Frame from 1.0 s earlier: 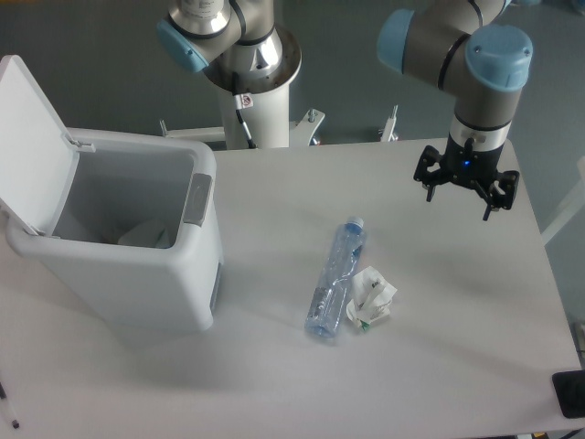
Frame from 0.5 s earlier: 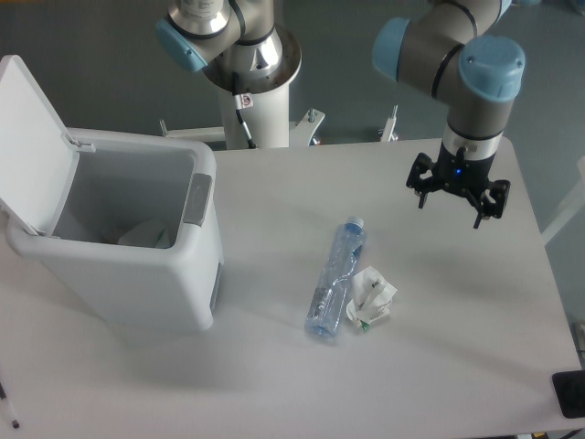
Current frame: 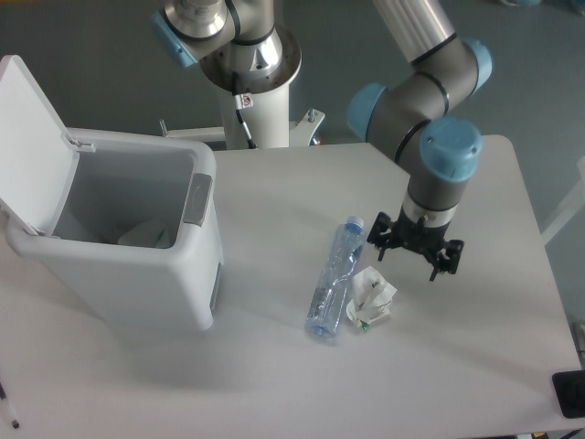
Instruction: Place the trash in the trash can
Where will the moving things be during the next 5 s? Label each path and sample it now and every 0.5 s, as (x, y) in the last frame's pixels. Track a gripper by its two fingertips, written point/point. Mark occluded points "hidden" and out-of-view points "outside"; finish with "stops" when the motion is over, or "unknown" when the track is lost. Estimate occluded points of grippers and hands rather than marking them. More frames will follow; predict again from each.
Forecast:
crumpled white wrapper: (371, 298) (371, 298) (377, 307) (394, 324) (358, 305) (280, 262) (224, 253) (168, 244) (150, 241) stops
gripper: (431, 277)/(384, 258) (407, 296)/(363, 280) (381, 296)/(381, 296) (398, 305)/(398, 305) (383, 306)/(383, 306) (249, 219)/(249, 219) (171, 196)/(114, 167) (235, 230)/(171, 204) (377, 281)/(319, 273) (348, 306)/(296, 295) (349, 317)/(300, 307)

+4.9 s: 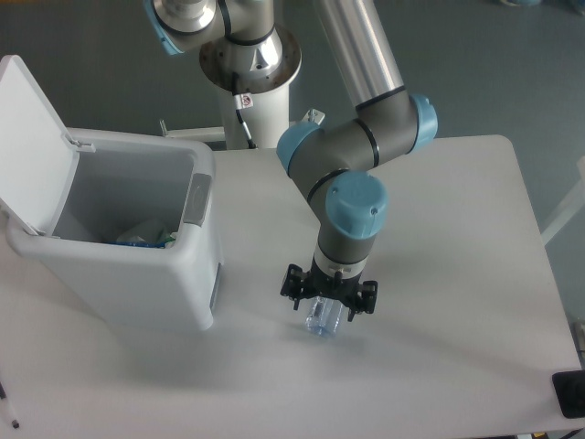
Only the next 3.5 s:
clear plastic bottle: (335, 279) (335, 279) (336, 278) (349, 294) (350, 291) (291, 245) (156, 189) (153, 204)
gripper: (349, 315)/(300, 304) (346, 326)/(299, 315) (327, 324)/(312, 321) (341, 349)/(332, 349) (373, 354)/(360, 353) (308, 266)/(292, 259) (127, 193)/(113, 182) (118, 198)/(58, 141)

